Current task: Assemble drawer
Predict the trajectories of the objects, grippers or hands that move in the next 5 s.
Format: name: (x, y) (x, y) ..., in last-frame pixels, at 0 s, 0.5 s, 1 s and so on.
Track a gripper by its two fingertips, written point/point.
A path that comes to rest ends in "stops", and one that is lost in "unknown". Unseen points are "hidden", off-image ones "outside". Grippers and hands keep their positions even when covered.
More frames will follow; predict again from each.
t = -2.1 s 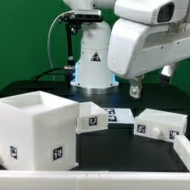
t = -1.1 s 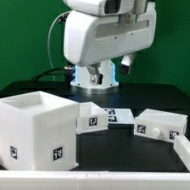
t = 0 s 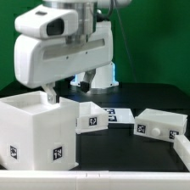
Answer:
large white drawer housing: (38, 134) (40, 133) (43, 132) (62, 131) (77, 131) (87, 132) (102, 132) (115, 134) (115, 136) (123, 135) (130, 135)
gripper: (56, 103)/(82, 93) (61, 106)/(76, 99) (68, 103)/(69, 102) (84, 102)/(85, 101) (99, 100)/(100, 99) (118, 100)/(119, 99) (123, 101)/(124, 101) (130, 102)/(130, 102) (122, 103)/(121, 102) (123, 102)/(121, 101) (118, 101)/(116, 101)

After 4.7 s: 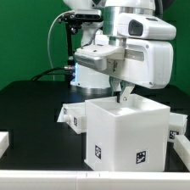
large white drawer housing: (127, 135) (132, 135) (139, 136) (151, 138) (156, 139) (166, 139) (169, 139) stops
gripper: (120, 101)/(119, 101) (118, 102)/(116, 102) (115, 105)/(113, 105) (121, 107)/(118, 107) (125, 108)/(123, 108) (140, 107)/(138, 107) (141, 108)/(135, 107) (144, 85)/(109, 77) (125, 71)/(89, 61) (106, 79)/(76, 67) (102, 86)/(84, 69)

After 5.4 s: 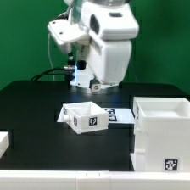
gripper: (95, 87)/(82, 70) (89, 87)/(78, 70) (86, 97)/(74, 83) (81, 99)/(69, 86) (78, 102)/(69, 88) (77, 103)/(68, 90) (70, 105)/(61, 94) (75, 113)/(66, 102) (74, 113)/(68, 105) (71, 109)/(70, 109) (69, 102)/(69, 101)

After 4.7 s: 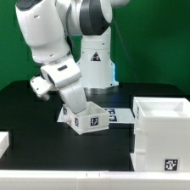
small white drawer with knob: (86, 117) (83, 114) (80, 110) (75, 103) (73, 102) (76, 113) (66, 112) (67, 125) (71, 136) (75, 140) (89, 146)
gripper: (71, 109)/(70, 108) (72, 99)/(72, 98) (70, 98)/(70, 97) (61, 84)/(61, 83) (60, 85)/(60, 84) (67, 95)/(67, 94) (60, 94)/(60, 93) (55, 114)/(55, 113) (64, 120)/(64, 119) (77, 130)/(77, 129) (86, 134)/(86, 133)

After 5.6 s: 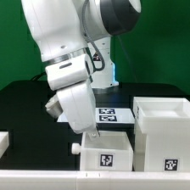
small white drawer with knob: (105, 153) (115, 156) (115, 156) (116, 154) (117, 153) (119, 153) (122, 155) (125, 157) (126, 158) (126, 158) (132, 158)
gripper: (95, 139)/(95, 138) (102, 141)/(101, 140) (102, 140)/(102, 139) (102, 137)/(102, 137) (106, 132)/(106, 131) (109, 139)/(108, 138) (111, 140)/(111, 139) (115, 141)/(115, 140) (114, 143)/(112, 137) (94, 133)/(94, 118) (85, 154)/(87, 137)

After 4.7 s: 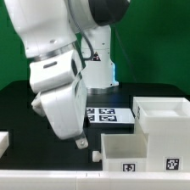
small white drawer with knob: (126, 158) (136, 158) (148, 158) (159, 158) stops
gripper: (84, 142)/(85, 127) (90, 157)/(92, 139) (114, 156)/(114, 139) (121, 156)/(120, 139) (106, 150)/(108, 134) (106, 151)/(108, 134) (93, 116)/(106, 106) (98, 112)/(111, 103) (109, 102)/(134, 94) (113, 101)/(139, 93) (135, 99)/(167, 92)

